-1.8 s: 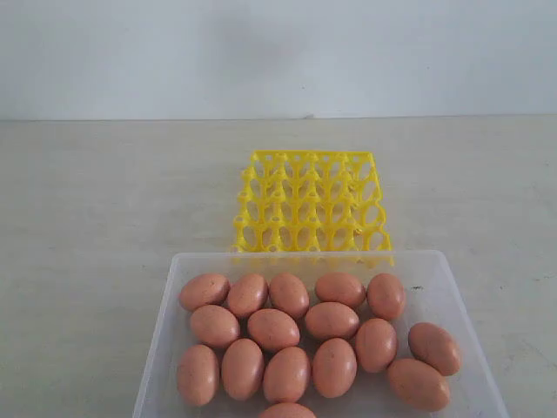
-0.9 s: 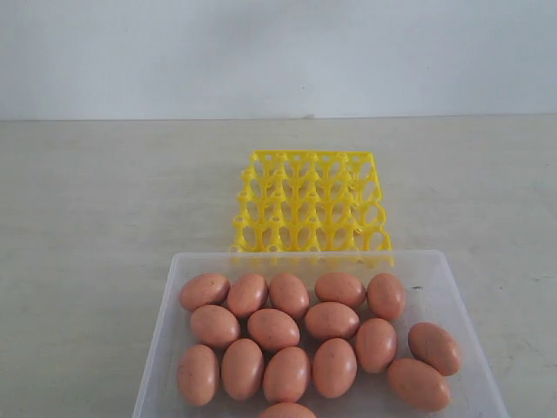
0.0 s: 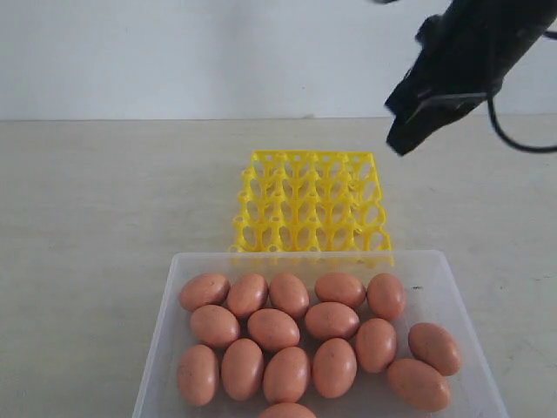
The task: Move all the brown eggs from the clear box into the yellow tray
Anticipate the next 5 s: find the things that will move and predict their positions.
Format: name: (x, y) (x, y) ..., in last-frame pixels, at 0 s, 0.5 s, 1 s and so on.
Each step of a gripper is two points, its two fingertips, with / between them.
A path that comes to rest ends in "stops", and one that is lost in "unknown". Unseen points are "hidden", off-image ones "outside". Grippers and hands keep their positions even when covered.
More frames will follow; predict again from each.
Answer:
brown egg: (418, 384) (418, 384) (418, 384) (418, 384) hidden (425, 380) hidden hidden (429, 377) (409, 387) (346, 269)
brown egg: (434, 348) (434, 348) (434, 348) (434, 348) hidden hidden hidden hidden hidden hidden (414, 343)
robot's right gripper: (393, 145)/(393, 145) (397, 340)/(404, 290) (405, 366)/(409, 313) (398, 379)/(403, 328) (401, 398)/(405, 345) (404, 405)/(406, 351) (402, 403)/(407, 350) (406, 394)/(410, 350) (407, 391)/(412, 353) (385, 402)/(396, 366) (327, 293)/(348, 264)

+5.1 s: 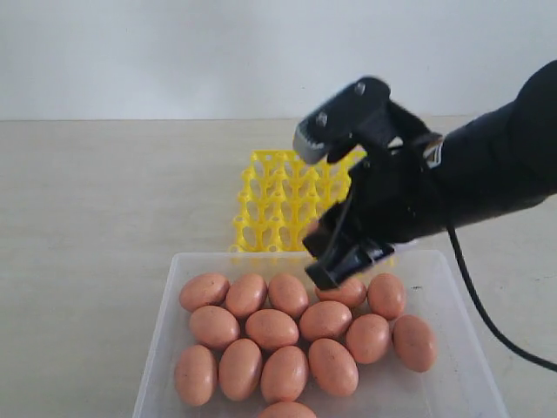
brown egg: (332, 239) (288, 172) (262, 131) (284, 135) (277, 150) (265, 157) (270, 159) stops
robot's right gripper: (313, 251)/(337, 224) (287, 99)/(321, 84) (222, 131)/(250, 126) (267, 142)/(290, 132) (250, 136)/(266, 124) (254, 157)/(269, 144) (262, 161)/(277, 147) (264, 163)/(280, 147) (261, 90)/(281, 78) (242, 73)/(255, 79) (430, 14)/(430, 14)

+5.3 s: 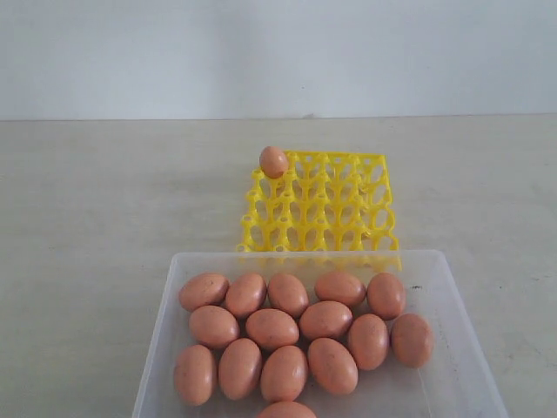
brown egg: (333, 367) (333, 367) (333, 367) (333, 367) (333, 367) (333, 367) (333, 367) (334, 366) (337, 367) (336, 332) (315, 110)
brown egg: (368, 342) (368, 342) (368, 342) (368, 342) (368, 342) (369, 342) (371, 343) (376, 341) (386, 334) (377, 333) (369, 332)
brown egg: (412, 341) (412, 341) (412, 341) (412, 341) (412, 341) (412, 341) (414, 341) (419, 341) (433, 344) stops
brown egg: (386, 296) (386, 296) (386, 296) (386, 296) (386, 296) (386, 296) hidden hidden (405, 297) (408, 290) (406, 289)
robot's right gripper: outside outside outside (551, 55)/(551, 55) (377, 237)/(393, 223) (348, 353)/(373, 322) (321, 356)/(340, 323) (323, 381)/(343, 349) (324, 385)/(342, 359) (323, 377)/(344, 352) (287, 124)/(322, 113)

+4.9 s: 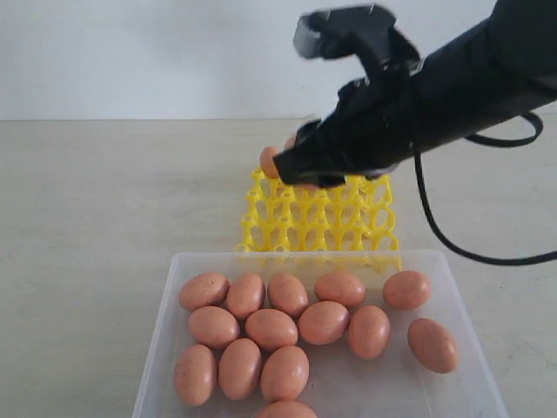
brown egg: (306, 162) (325, 80) (321, 108) (315, 129) (308, 149) (306, 159) stops
robot's right gripper: (285, 178)/(318, 165) (329, 57)/(367, 47) (305, 131)/(337, 122) (285, 133)/(311, 121) (292, 157)/(317, 145) (294, 164)/(318, 152) (294, 165)/(318, 152) (293, 167)/(320, 152) (301, 148)/(331, 133) (390, 294)/(423, 274) (305, 256)/(347, 260)

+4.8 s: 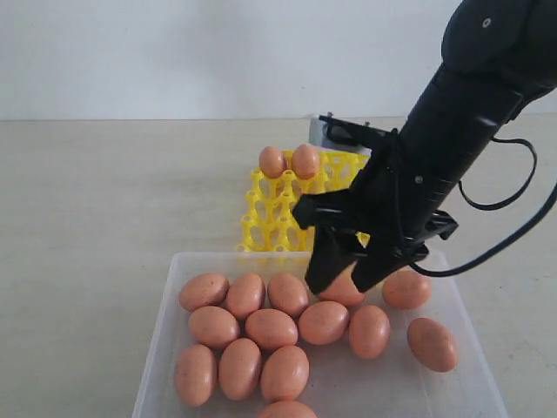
brown egg: (369, 332) (369, 332) (369, 332) (368, 334) (364, 299) (353, 77) hidden (315, 147) (341, 140) (342, 142) (337, 148)
robot's right gripper: (313, 284)/(353, 283) (348, 337)/(392, 329) (329, 308)/(372, 306) (337, 339)/(379, 337) (340, 339)/(376, 335) (324, 68)/(364, 66) outside (297, 147)/(325, 134) (339, 134)/(368, 130) (318, 136)/(341, 132) (319, 152)/(341, 144)

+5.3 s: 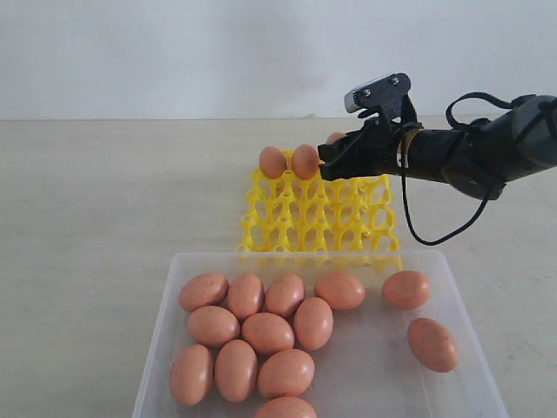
brown egg: (338, 149) (336, 159) (336, 163) stops
robot's right gripper: (320, 151)/(342, 141) (319, 162)/(340, 151) (317, 162)/(342, 150) (311, 120)/(339, 112) (256, 140)/(273, 149) (278, 135)/(278, 135) outside outside outside (386, 232)/(386, 232) (325, 294)/(333, 276)

